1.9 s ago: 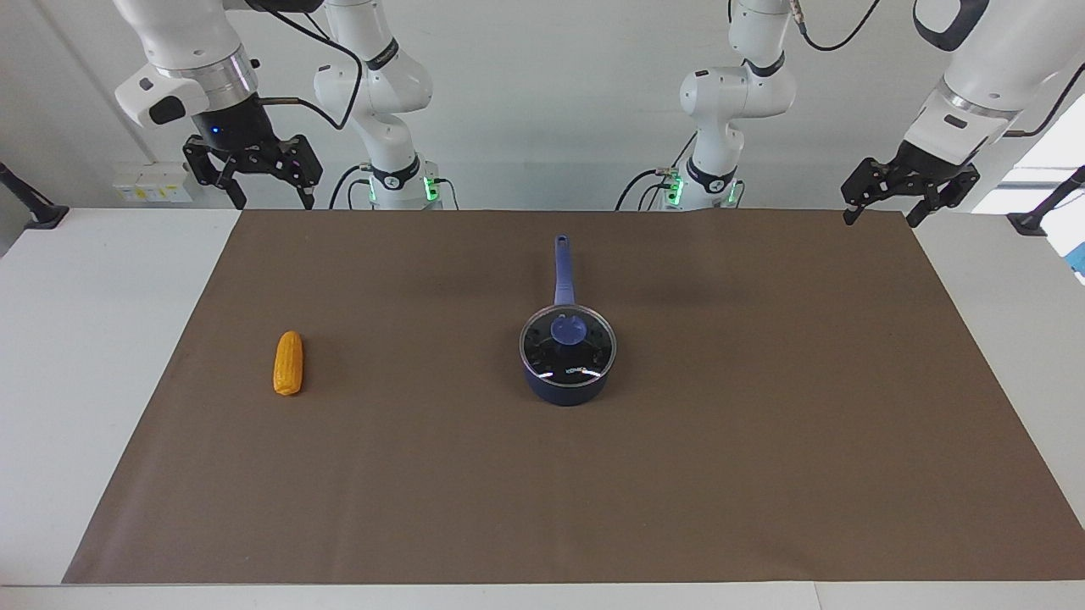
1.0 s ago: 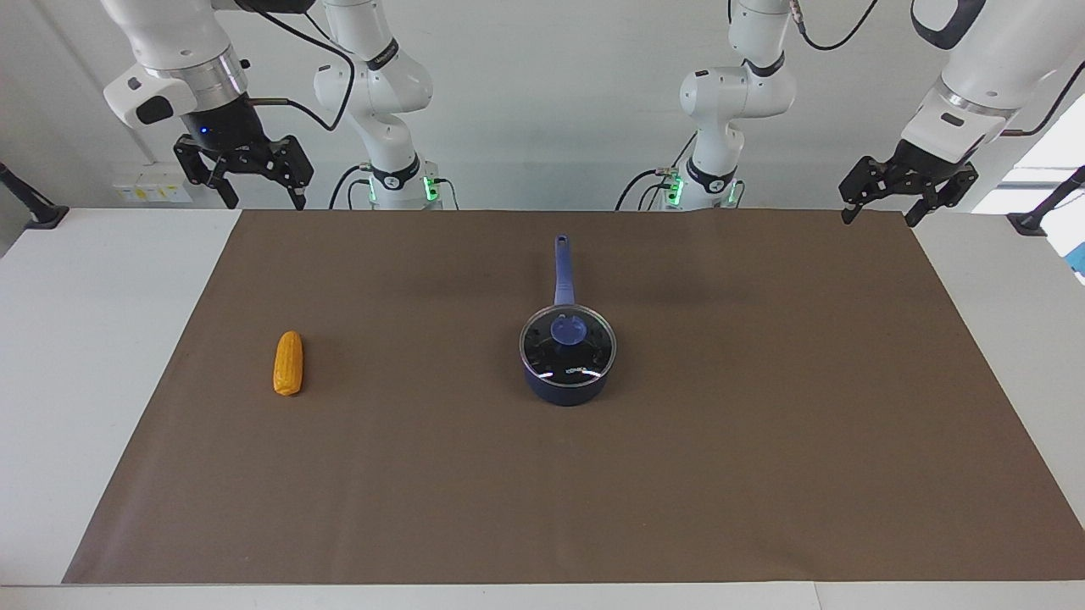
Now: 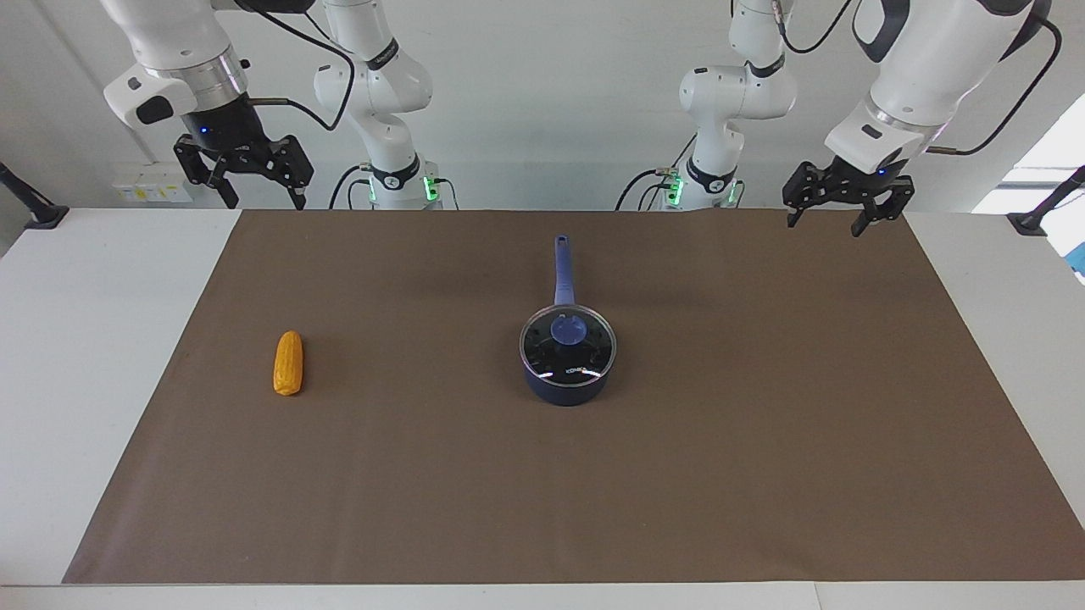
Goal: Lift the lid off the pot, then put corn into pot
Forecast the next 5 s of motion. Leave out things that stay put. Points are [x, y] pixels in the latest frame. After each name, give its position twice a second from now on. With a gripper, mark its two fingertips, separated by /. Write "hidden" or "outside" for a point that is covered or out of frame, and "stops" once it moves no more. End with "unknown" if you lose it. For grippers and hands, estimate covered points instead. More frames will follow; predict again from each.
robot's left gripper: [754, 242]/[811, 254] [681, 269]/[735, 282] [600, 302]/[650, 310] [555, 310]/[606, 316] [544, 318]/[594, 324] [545, 334]/[593, 337] [540, 339]/[588, 340] [540, 339]/[589, 340] [542, 335]/[590, 336] stops
robot's right gripper: [238, 199]/[300, 201] [250, 235]/[311, 236] [243, 303]/[299, 305] [248, 355]/[301, 353] [260, 364]/[307, 362] [259, 374]/[308, 367] [260, 380]/[309, 372] [273, 378]/[305, 371] [275, 375]/[295, 371] [268, 372]/[290, 367] [257, 318]/[281, 313]

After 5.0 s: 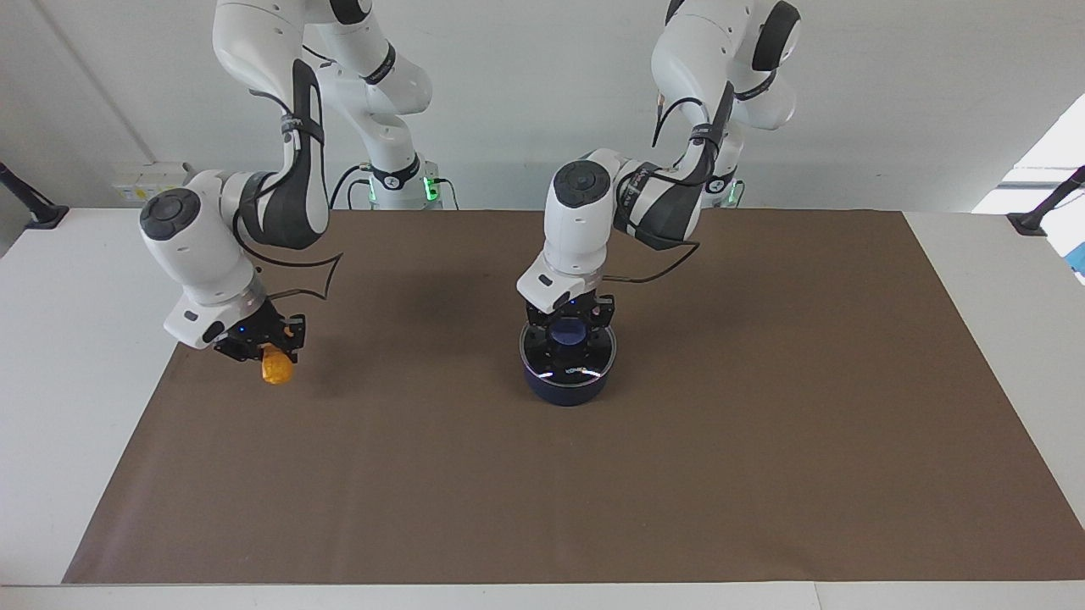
yellow corn cob: [276, 352] [269, 286] [309, 278] [370, 286] [443, 287] [507, 300] [554, 325] [575, 341] [574, 349] stops
glass lid with blue knob: [568, 344] [566, 344] [607, 343] [687, 350] [783, 360] [821, 364] [821, 367] [817, 369] stops
robot's left gripper: [550, 336]/[584, 336] [550, 336]/[584, 336] [562, 326]/[598, 326] [676, 336]/[715, 339] [774, 349]/[813, 357] [817, 350]/[855, 359] [809, 358]/[843, 366] [805, 358]/[839, 365] [804, 358]/[837, 364] [800, 355]/[839, 360] [810, 357]/[860, 363]
robot's right gripper: [257, 318]/[281, 313] [254, 283]/[279, 279] [320, 286]/[344, 282] [355, 298]/[378, 293] [438, 296]/[459, 288] [504, 310]/[524, 302] [555, 339]/[574, 331] [561, 361]/[581, 353] stops

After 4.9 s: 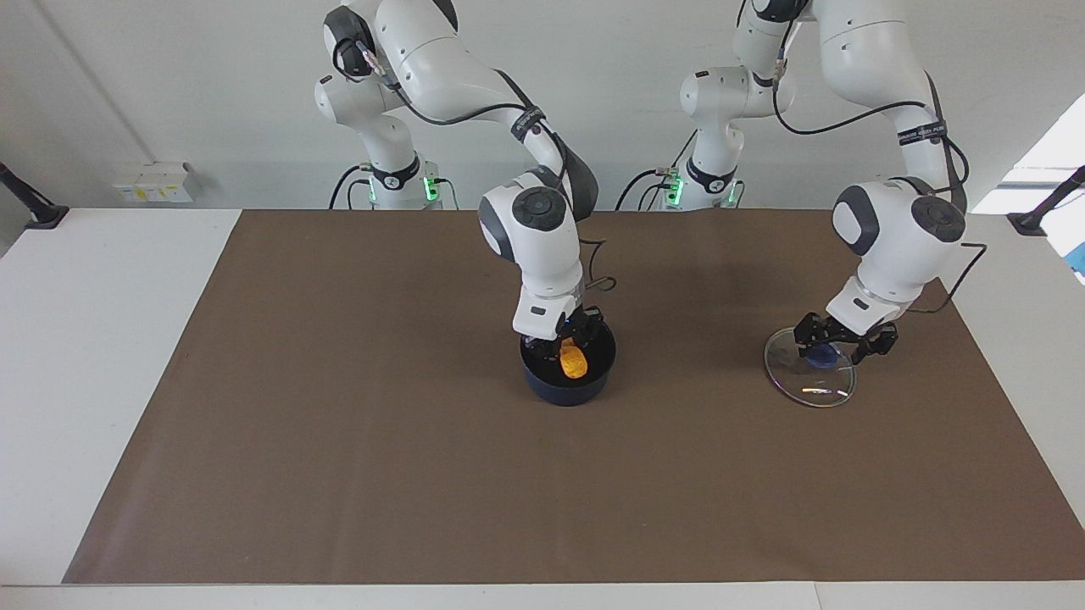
robot's left gripper: [804, 355]/[853, 361] [815, 357]/[867, 363] [814, 334]/[866, 333] [841, 293]/[895, 291] [856, 253]/[913, 250] [853, 238]/[910, 235] stops
robot's right gripper: [559, 364]/[578, 356] [565, 360]/[583, 352] [567, 357]/[586, 351] [565, 357]/[584, 352] [557, 359]/[587, 350] [554, 361]/[587, 352] [532, 343]/[581, 330] [490, 309]/[545, 296] [389, 262]/[448, 255] [337, 216]/[397, 212] [268, 182]/[331, 180]

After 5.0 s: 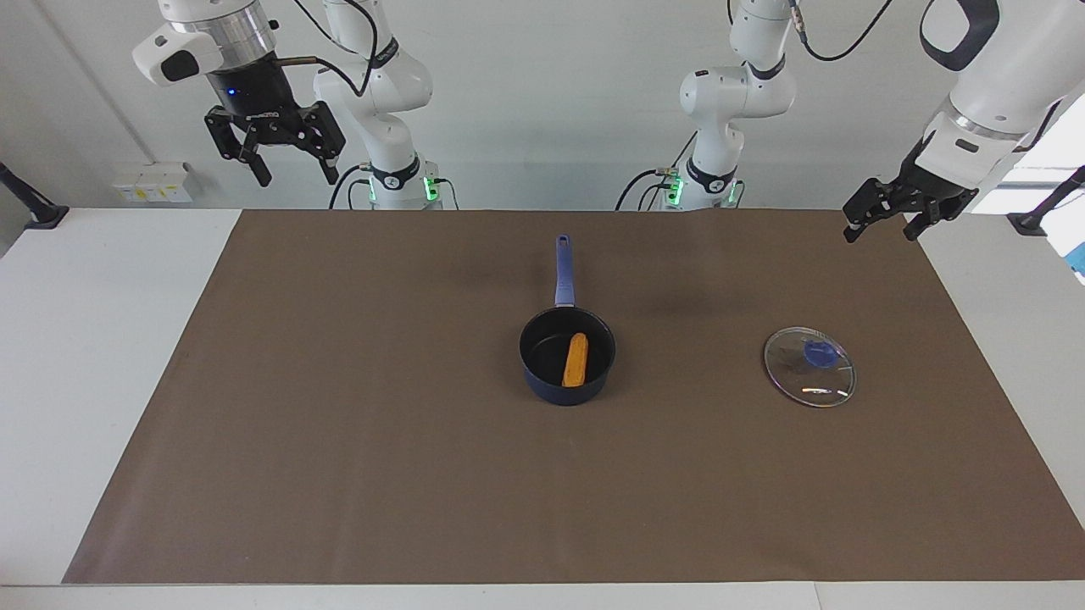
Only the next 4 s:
robot's right gripper: [268, 182]/[331, 180] [265, 188]/[327, 188] [261, 189]/[323, 189] [240, 189]/[302, 190] stops

